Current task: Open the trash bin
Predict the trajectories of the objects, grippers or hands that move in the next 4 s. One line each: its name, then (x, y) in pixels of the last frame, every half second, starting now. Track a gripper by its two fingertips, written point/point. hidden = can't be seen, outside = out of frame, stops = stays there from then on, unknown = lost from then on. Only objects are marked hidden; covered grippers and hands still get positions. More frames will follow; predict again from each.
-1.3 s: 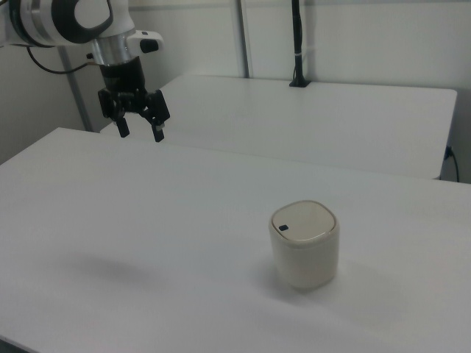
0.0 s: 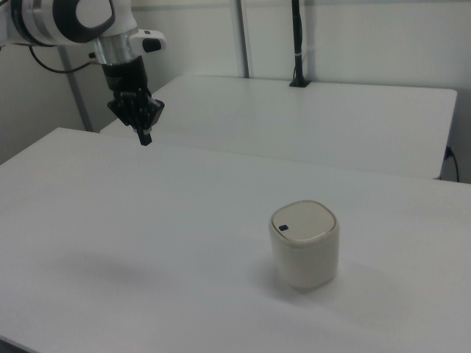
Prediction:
gripper: (148, 143)/(147, 143) (191, 154)/(191, 154) (264, 190)/(264, 190) (287, 218)/(286, 217) (290, 226)/(289, 226) (290, 226)/(289, 226) (287, 204)/(286, 204) (211, 143)/(211, 143) (159, 134)/(159, 133)

